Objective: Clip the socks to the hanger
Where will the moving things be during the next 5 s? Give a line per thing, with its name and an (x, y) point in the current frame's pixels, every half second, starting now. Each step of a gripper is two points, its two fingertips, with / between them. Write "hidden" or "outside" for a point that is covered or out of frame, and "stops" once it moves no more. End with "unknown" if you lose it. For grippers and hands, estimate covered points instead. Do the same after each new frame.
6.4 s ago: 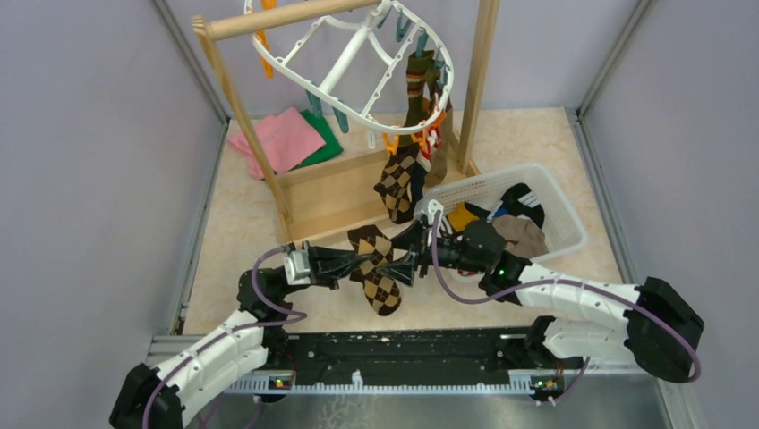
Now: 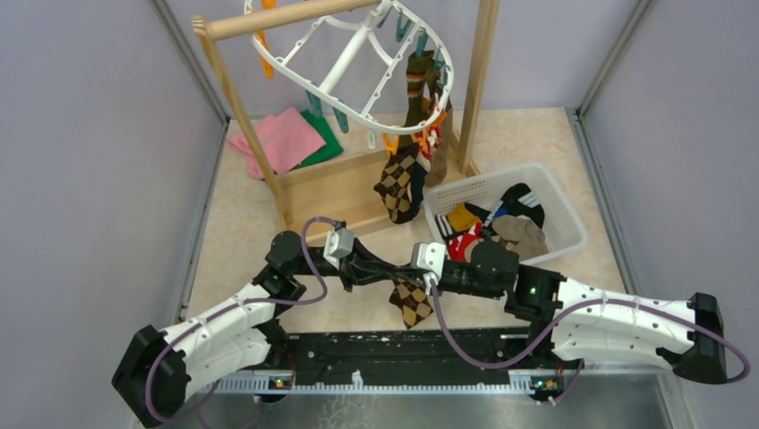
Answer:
brown argyle sock: (410, 297) (405, 293) (400, 289) (399, 281) (399, 272) (400, 263) (406, 253) (409, 247) stops
robot's left gripper: (398, 273)/(398, 274) (399, 266)/(397, 288) (400, 274)/(400, 274) (382, 253)/(382, 253) (382, 250)/(382, 250) (366, 221)/(383, 252) (348, 179)/(371, 207) (362, 147)/(376, 175) (373, 129)/(380, 154) (380, 124)/(381, 140) (384, 125)/(383, 137)
robot's right gripper: (393, 269)/(394, 268) (392, 265)/(392, 264) (391, 263)/(392, 260) (398, 246)/(409, 221) (389, 245)/(391, 237) (397, 236)/(397, 235) (408, 221)/(408, 220) stops

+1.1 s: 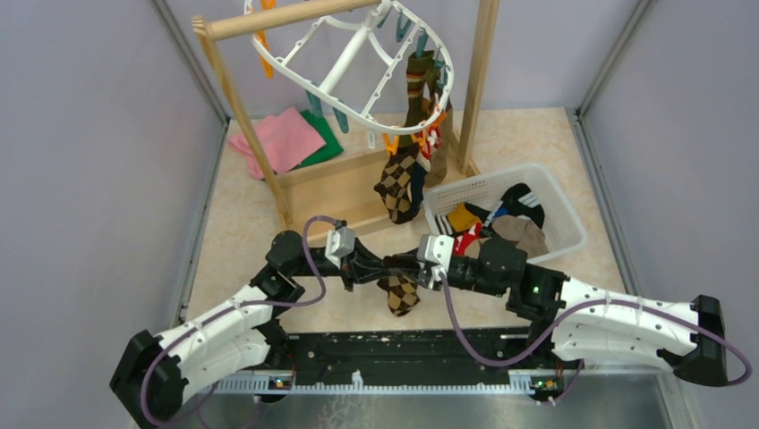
brown argyle sock: (400, 288) (399, 279) (399, 271) (401, 261) (407, 251) (409, 247) stops
robot's left gripper: (398, 271)/(398, 271) (382, 252)/(382, 252) (382, 250)/(382, 250) (362, 219)/(382, 250) (346, 169)/(368, 197) (363, 144)/(376, 172) (375, 128)/(380, 152) (382, 124)/(382, 138) (384, 125)/(383, 137) (384, 121)/(383, 136) (383, 128)/(383, 148)
robot's right gripper: (391, 264)/(393, 255) (395, 247)/(405, 222) (389, 242)/(390, 239) (399, 233)/(400, 231) (408, 220)/(409, 219) (413, 217)/(414, 216) stops

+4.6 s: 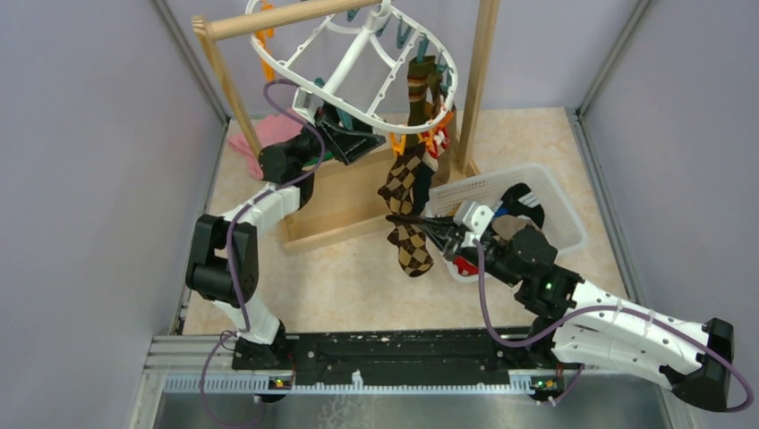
robot's left gripper: (385, 121)/(384, 136) (381, 129)/(383, 153) (378, 122)/(383, 150) (381, 116)/(385, 141) (380, 114)/(384, 137) (381, 111)/(385, 133) (382, 112)/(384, 127) (384, 117)/(385, 124) (388, 112)/(390, 127) (392, 118)/(397, 143) (372, 149)/(386, 178)

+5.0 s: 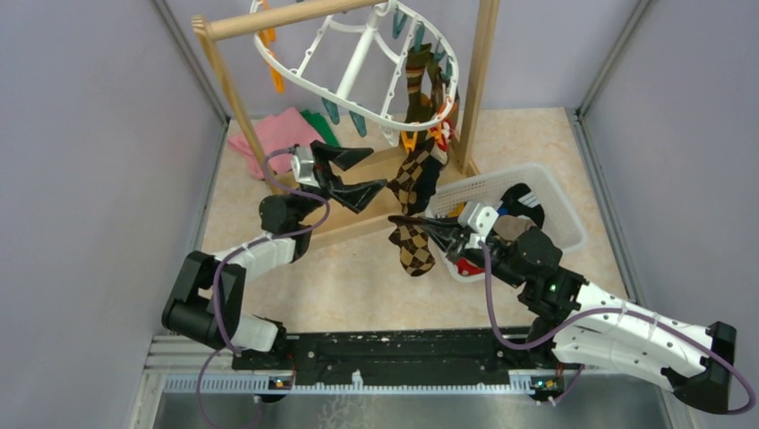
brown argyle sock: (410, 180) (409, 181) (408, 181) (403, 182) (398, 183) (394, 184) stops
red, white and navy sock: (436, 155) (436, 156) (435, 156) (432, 158) (428, 159) (424, 160) stops
robot's left gripper: (372, 149)/(386, 178) (370, 127)/(385, 159) (371, 141)/(386, 167) (365, 149)/(383, 176) (374, 130)/(391, 155) (365, 126)/(385, 149) (357, 125)/(378, 148) (355, 123)/(374, 147) (356, 120)/(373, 143) (361, 114)/(376, 138) (366, 115)/(379, 139)

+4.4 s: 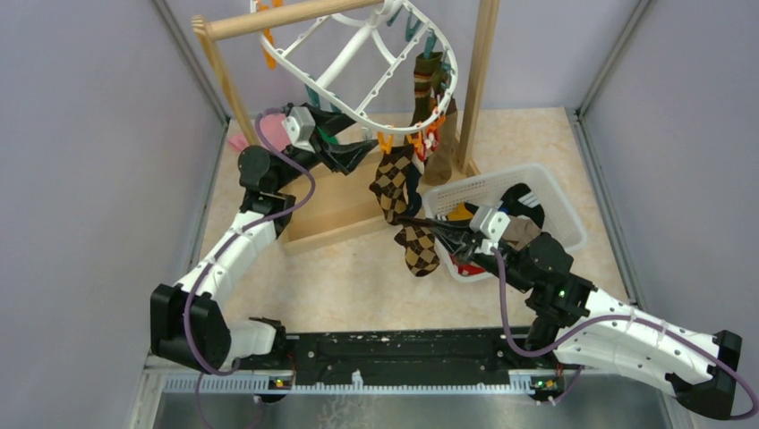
brown argyle sock: (417, 247) (417, 247) (417, 247) (417, 247) (417, 247) (417, 247) (417, 247) (411, 243) (403, 230) (404, 217) (402, 219)
robot's left gripper: (361, 115)/(376, 139) (366, 116)/(379, 139) (369, 115)/(379, 138) (368, 116)/(375, 137) (371, 122)/(375, 139) (370, 124)/(372, 136) (372, 125)/(373, 133) (372, 126)/(373, 132) (372, 128)/(372, 128) (371, 124)/(373, 133) (369, 117)/(374, 138)
robot's right gripper: (424, 219)/(425, 218) (424, 219)/(425, 218) (425, 219)/(426, 218) (425, 219)/(426, 218) (425, 219)/(426, 218) (425, 219)/(426, 218) (425, 219)/(426, 218) (420, 219)/(421, 218) (397, 195)/(397, 194) (401, 187)/(402, 186) (400, 185)/(401, 184)

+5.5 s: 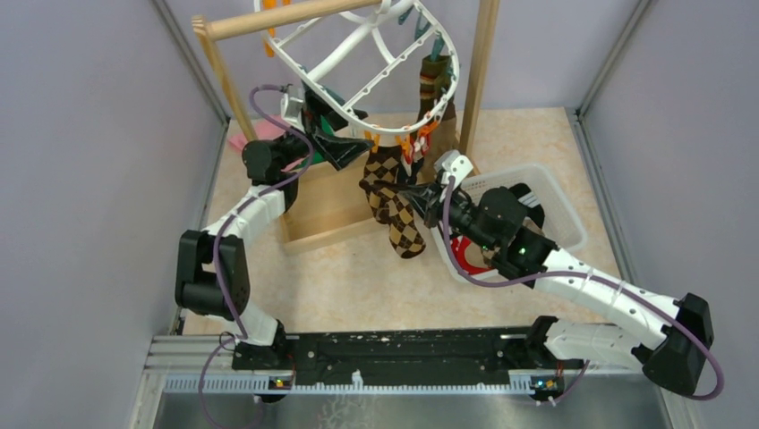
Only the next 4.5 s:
brown argyle sock: (401, 222) (406, 218) (403, 222) (400, 226) (411, 222) (442, 220) (473, 219) (480, 218) (456, 212) (453, 204)
brown argyle sock: (379, 184) (372, 185) (367, 185) (364, 184) (377, 185) (413, 172) (449, 159) (450, 162) stops
olive striped sock: (431, 98) (436, 102) (441, 105) (442, 107) (442, 107) (423, 95) (403, 83) (401, 90) stops
plain brown sock: (442, 145) (440, 147) (436, 149) (436, 150) (439, 149) (435, 125) (431, 100) stops
red, white and navy sock: (414, 161) (408, 161) (406, 161) (403, 161) (407, 159) (432, 147) (457, 134) (464, 137) stops
robot's left gripper: (365, 113)/(372, 139) (366, 108)/(369, 129) (361, 120)/(366, 145) (353, 145)/(362, 170) (383, 159)/(384, 161) (452, 156)/(452, 156) (478, 129)/(480, 131) (459, 148)/(475, 172) (437, 168)/(455, 194) (396, 159)/(420, 185)
robot's right gripper: (401, 188)/(402, 187) (404, 187)/(405, 186) (402, 190)/(403, 189) (401, 194)/(401, 193) (416, 192)/(417, 191) (474, 184)/(475, 183) (498, 181)/(500, 180) (489, 181)/(490, 180) (455, 174)/(456, 174) (462, 167)/(463, 166)

